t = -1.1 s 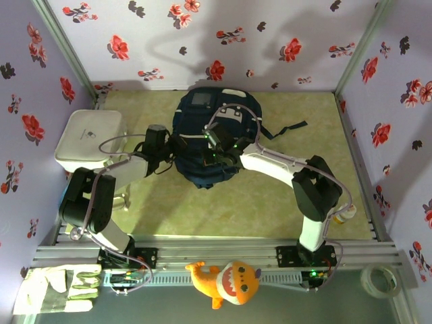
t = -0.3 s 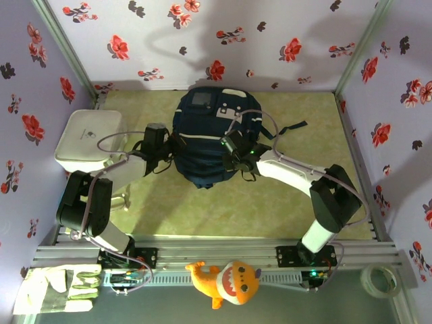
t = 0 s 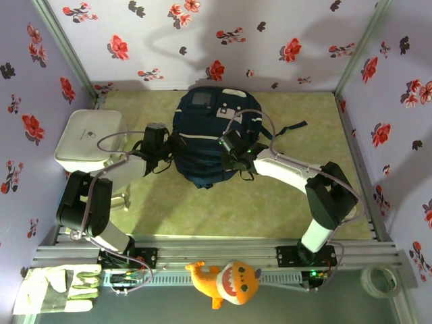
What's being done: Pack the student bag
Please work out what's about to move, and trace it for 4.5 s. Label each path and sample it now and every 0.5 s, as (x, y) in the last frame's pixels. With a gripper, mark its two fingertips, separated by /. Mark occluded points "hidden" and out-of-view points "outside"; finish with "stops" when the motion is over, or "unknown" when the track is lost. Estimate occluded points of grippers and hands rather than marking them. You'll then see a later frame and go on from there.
navy blue backpack: (215, 134) (215, 137) (213, 141) (213, 142) (217, 143) (223, 144) stops
robot's left gripper: (183, 144)/(183, 144) (183, 145)/(183, 145) (178, 149)/(178, 149) (180, 151)/(180, 151) (187, 153)/(187, 153) (171, 136)/(188, 131) (122, 147)/(145, 139) (113, 160)/(138, 154) (121, 153)/(145, 152) (123, 150)/(146, 150)
robot's right gripper: (229, 160)/(232, 159) (242, 154)/(242, 154) (241, 152)/(241, 152) (244, 148)/(244, 147) (251, 151)/(252, 151) (261, 139)/(283, 141) (299, 142)/(325, 152) (312, 158)/(336, 169) (302, 154)/(325, 162) (297, 151)/(319, 158)

